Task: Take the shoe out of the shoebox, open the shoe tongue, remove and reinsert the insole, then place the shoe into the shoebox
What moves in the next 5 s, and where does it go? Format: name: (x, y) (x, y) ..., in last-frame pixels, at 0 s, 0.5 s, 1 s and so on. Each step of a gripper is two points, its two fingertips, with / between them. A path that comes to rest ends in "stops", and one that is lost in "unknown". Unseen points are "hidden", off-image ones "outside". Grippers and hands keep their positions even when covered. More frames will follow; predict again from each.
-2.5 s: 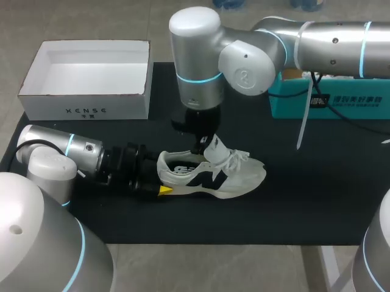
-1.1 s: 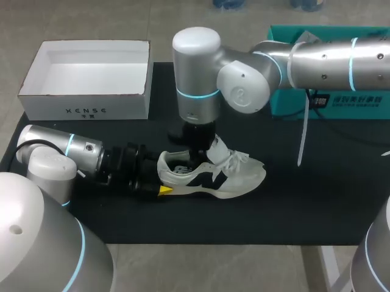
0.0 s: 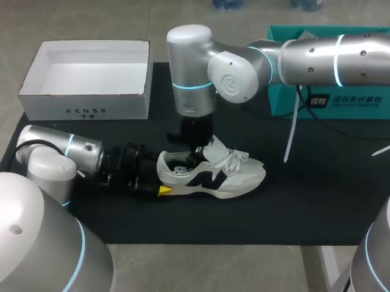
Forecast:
black insole: (212, 176) (212, 176) (212, 176) (212, 176) (212, 176) (212, 176) (212, 177) (212, 174) (210, 171) (202, 164) (194, 157)
robot's right gripper: (203, 177)/(203, 177) (204, 168)/(204, 168) (204, 163)/(204, 163) (204, 168)/(205, 165) (201, 171)/(205, 163) (200, 180)/(202, 176) (202, 178)/(202, 177) (203, 176)/(203, 176) (208, 168)/(208, 168) (200, 157)/(200, 157) (188, 140)/(188, 140)

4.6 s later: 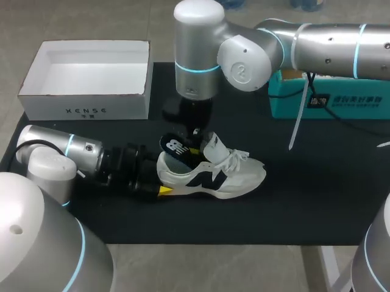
black insole: (200, 163) (193, 156) (187, 153) (187, 153) (187, 149) (188, 131) (191, 105) (193, 83) (192, 81) (188, 77) (205, 62)
robot's right gripper: (196, 154)/(196, 154) (187, 139)/(187, 139) (186, 142)/(190, 134) (186, 146)/(190, 136) (185, 148)/(186, 145) (185, 134)/(185, 133) (186, 89)/(186, 88) (189, 75)/(189, 74) (189, 76)/(190, 75) (184, 69)/(185, 68) (210, 55)/(211, 55)

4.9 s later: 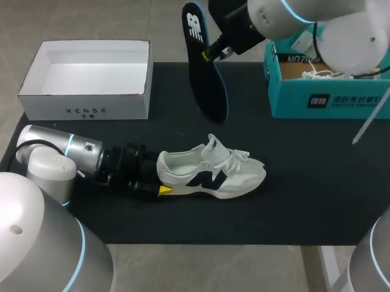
black insole: (205, 66) (208, 49) (207, 42) (203, 41) (205, 40) (219, 42) (225, 43) stops
robot's left gripper: (175, 167)/(172, 189) (175, 167)/(172, 189) (175, 167)/(172, 189) (175, 167)/(172, 189) (175, 167)/(172, 189) (175, 167)/(172, 189) (175, 167)/(172, 189) (175, 162)/(172, 189) (163, 155)/(159, 182) (151, 146)/(144, 173) (149, 141)/(141, 168)
robot's right gripper: (206, 57)/(207, 57) (214, 44)/(215, 44) (213, 38)/(214, 37) (210, 33)/(210, 33) (211, 32)/(211, 32) (226, 33)/(226, 33) (232, 32)/(233, 32) stops

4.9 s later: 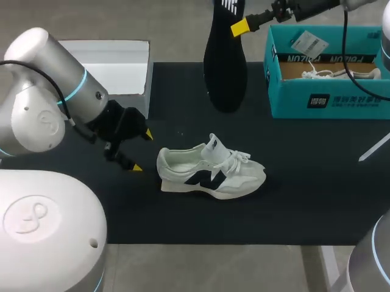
white sneaker: (211, 172) (211, 172) (211, 172) (211, 172) (211, 172) (211, 172) (211, 172) (207, 171) (206, 172) (207, 176) (211, 182)
black insole: (226, 43) (230, 44) (232, 45) (232, 45) (232, 45) (232, 45) (232, 45) (235, 43) (244, 37) (252, 32) (253, 33)
robot's left gripper: (149, 142)/(140, 169) (150, 141)/(141, 167) (167, 136)/(158, 163) (185, 138)/(178, 163) (192, 148)/(188, 162) (188, 155)/(188, 156) (189, 154)/(189, 155) (192, 143)/(191, 143) (203, 142)/(202, 142) (213, 145)/(213, 145) (216, 154)/(216, 154)
robot's right gripper: (233, 33)/(233, 33) (237, 34)/(237, 34) (239, 35)/(239, 35) (239, 35)/(239, 35) (239, 35)/(239, 35) (239, 35)/(239, 35) (239, 35)/(239, 35) (239, 34)/(240, 34) (253, 27)/(253, 27) (262, 19)/(262, 19) (262, 20)/(263, 20)

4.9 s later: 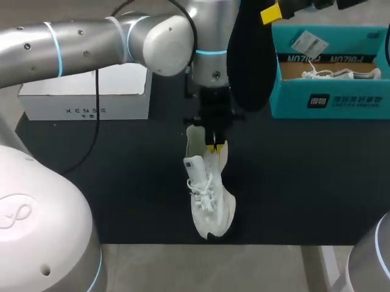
black insole: (253, 33) (253, 33) (253, 33) (253, 33) (253, 33) (253, 33) (253, 33) (253, 33) (254, 33) (255, 33) (286, 66)
robot's left gripper: (215, 153)/(215, 153) (220, 157)/(219, 157) (233, 149)/(222, 152) (225, 120)/(198, 136) (200, 117)/(180, 143) (191, 114)/(184, 146) (191, 101)/(197, 133) (201, 91)/(204, 122) (209, 88)/(210, 119) stops
robot's right gripper: (262, 20)/(263, 20) (262, 20)/(262, 20) (262, 21)/(263, 21) (263, 21)/(263, 21) (263, 21)/(263, 21) (263, 21)/(263, 21) (263, 21)/(263, 21) (263, 21)/(263, 21) (263, 21)/(263, 21) (263, 21)/(263, 21) (306, 48)/(306, 48)

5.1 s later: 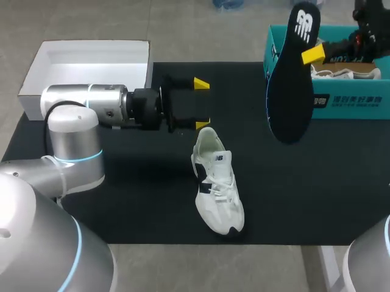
black insole: (294, 75) (268, 97) (247, 99) (227, 102) (220, 102) (218, 100) (217, 99) (215, 103) (214, 107) (212, 111) (210, 112)
robot's left gripper: (209, 88)/(210, 119) (209, 88)/(210, 119) (209, 88)/(210, 119) (209, 88)/(210, 117) (212, 90)/(213, 114) (212, 100)/(212, 103) (212, 101)/(212, 102) (207, 104)/(207, 105) (205, 106)/(205, 107) (208, 108)/(207, 109) (205, 109)/(205, 110)
robot's right gripper: (302, 61)/(302, 61) (275, 83)/(275, 84) (255, 88)/(255, 89) (229, 88)/(228, 89) (222, 87)/(221, 88) (220, 88)/(220, 88) (219, 89)/(219, 90) (240, 76)/(238, 87) (256, 55)/(259, 66) (246, 52)/(257, 50) (241, 59)/(258, 49)

